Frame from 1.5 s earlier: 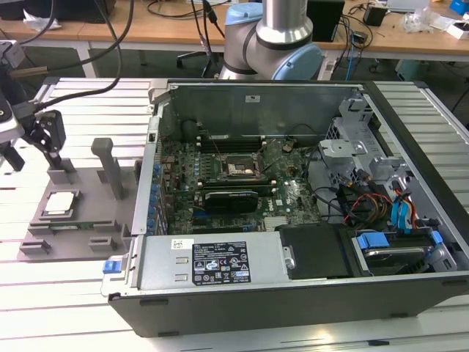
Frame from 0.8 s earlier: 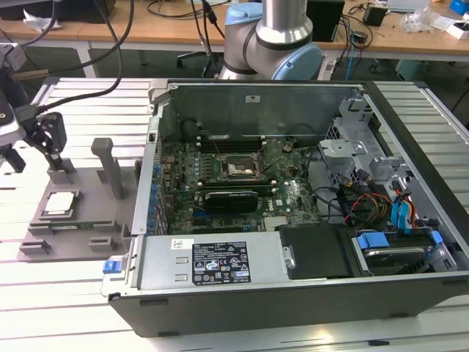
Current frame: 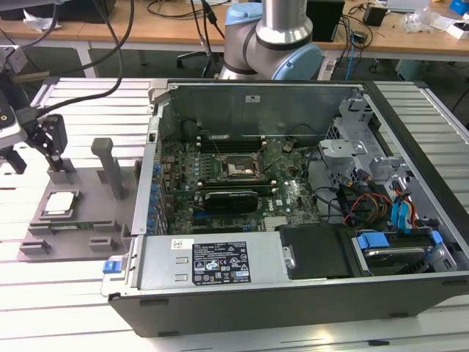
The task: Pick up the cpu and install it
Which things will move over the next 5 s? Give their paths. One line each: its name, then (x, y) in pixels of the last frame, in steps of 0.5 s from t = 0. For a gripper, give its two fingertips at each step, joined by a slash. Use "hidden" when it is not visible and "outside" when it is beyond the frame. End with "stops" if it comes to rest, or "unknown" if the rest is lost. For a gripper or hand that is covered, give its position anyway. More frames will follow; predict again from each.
gripper: (59, 171)/(25, 173) (59, 172)/(25, 174) (60, 173)/(26, 175) (61, 175)/(27, 176) (64, 180)/(31, 182) (64, 181)/(31, 183) (65, 182)/(32, 184) (66, 184)/(34, 186) (67, 186)/(35, 187) stops

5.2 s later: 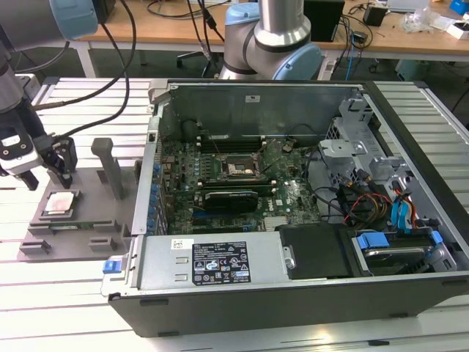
gripper: (68, 188)/(37, 190) (69, 189)/(37, 191) (70, 191)/(39, 193) (72, 193)/(41, 195) (72, 197)/(41, 199) (73, 201)/(42, 203) (74, 203)/(44, 205) (75, 205)/(45, 207) (76, 206)/(46, 209) stops

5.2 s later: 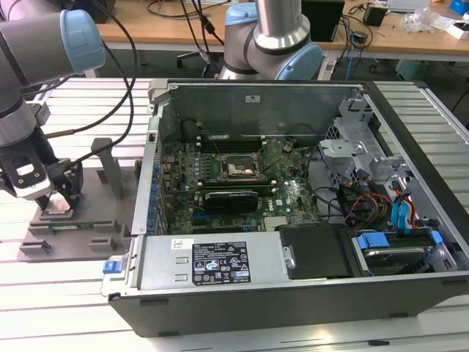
silver square CPU: (59, 202) (59, 202) (59, 202) (59, 201) (58, 200) (57, 199) (56, 197) (54, 195) (52, 194) (50, 191) (49, 189)
gripper: (74, 207)/(48, 209) (74, 207)/(48, 209) (74, 207)/(48, 209) (73, 206)/(48, 208) (73, 205)/(47, 207) (72, 204)/(46, 206) (71, 202)/(44, 203) (70, 200)/(43, 202) (68, 198)/(42, 200) (67, 196)/(40, 197) (65, 193)/(38, 195)

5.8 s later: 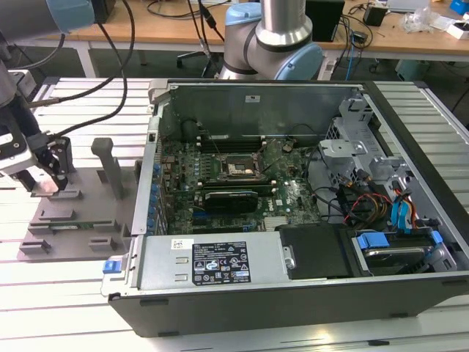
silver square CPU: (46, 186) (43, 182) (41, 179) (38, 175) (35, 172) (32, 167) (28, 162) (25, 158) (22, 153) (19, 149) (16, 145)
gripper: (62, 188)/(34, 190) (61, 185)/(32, 186) (59, 182)/(30, 184) (57, 179)/(28, 181) (54, 174)/(25, 176) (51, 169)/(20, 170) (48, 164)/(17, 165) (45, 159)/(14, 161) (43, 156)/(11, 158) (41, 152)/(8, 154) (38, 148)/(5, 149)

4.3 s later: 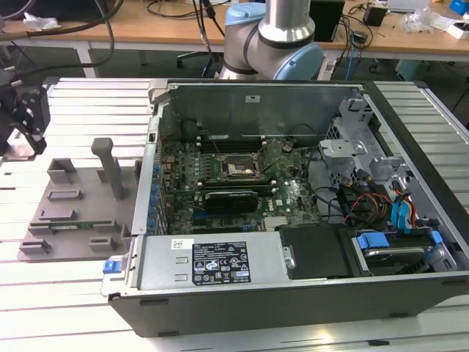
silver square CPU: (20, 150) (17, 146) (15, 142) (12, 139) (10, 136) (8, 132) (6, 129) (4, 126) (2, 124) (1, 120) (1, 117)
gripper: (42, 154)/(10, 155) (40, 150)/(7, 151) (37, 146)/(3, 147) (35, 143)/(1, 144) (34, 140)/outside (31, 137)/outside (30, 134)/outside (28, 131)/outside (26, 129)/outside (25, 125)/outside (23, 122)/outside

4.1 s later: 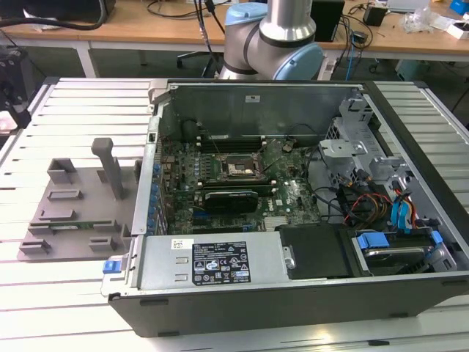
silver square CPU: (1, 123) (1, 120) (1, 116) (0, 113) (0, 109) (6, 109) (26, 109) (55, 109) (69, 109) (83, 109) (98, 109)
gripper: (26, 128)/outside (24, 125)/outside (22, 121)/outside (20, 118)/outside (19, 116)/outside (32, 116)/outside (60, 116)/(24, 117) (83, 116)/(48, 117) (96, 116)/(62, 117) (109, 116)/(75, 117) (126, 116)/(93, 117)

